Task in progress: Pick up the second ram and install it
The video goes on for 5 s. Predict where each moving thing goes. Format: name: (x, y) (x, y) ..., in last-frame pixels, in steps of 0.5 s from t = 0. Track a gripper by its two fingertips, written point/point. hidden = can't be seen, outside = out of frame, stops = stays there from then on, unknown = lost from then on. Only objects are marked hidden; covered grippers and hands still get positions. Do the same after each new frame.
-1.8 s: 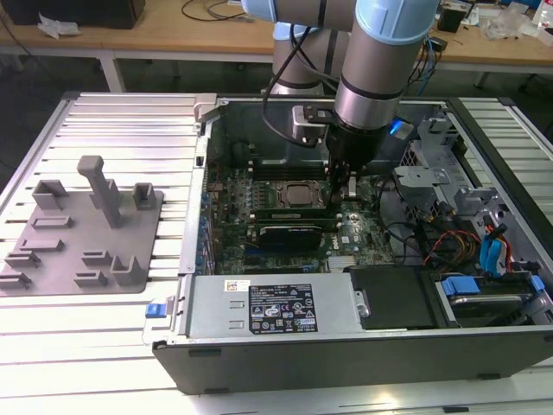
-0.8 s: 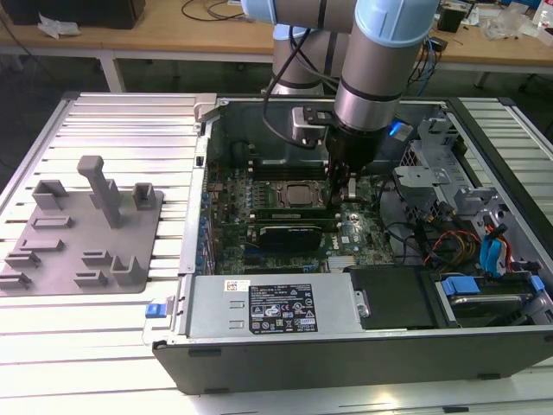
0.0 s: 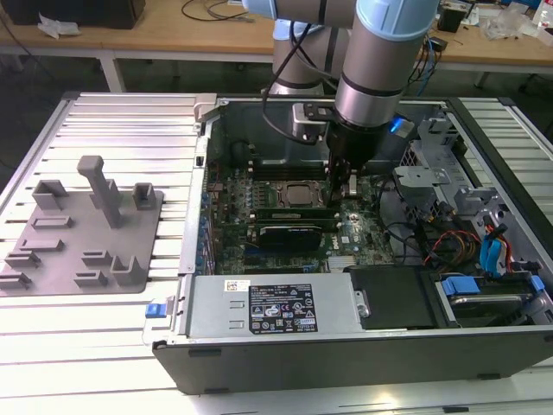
gripper: (325, 222)/(325, 222) (324, 220)/(324, 220) (312, 221)/(312, 221) (296, 221)/(296, 221) (276, 221)/(276, 221) stops

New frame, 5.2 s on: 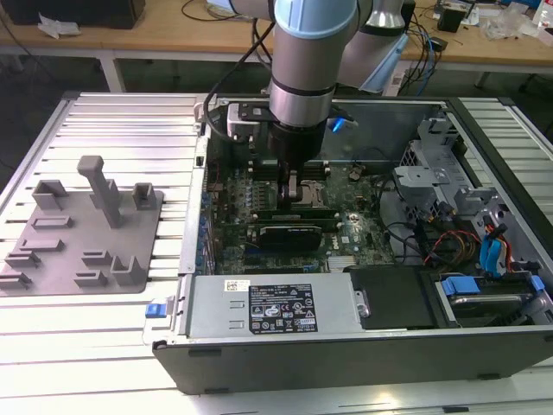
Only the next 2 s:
gripper: (274, 223)/(274, 223) (276, 214)/(276, 214) (279, 214)/(279, 214) (294, 214)/(294, 214) (294, 212)/(294, 212)

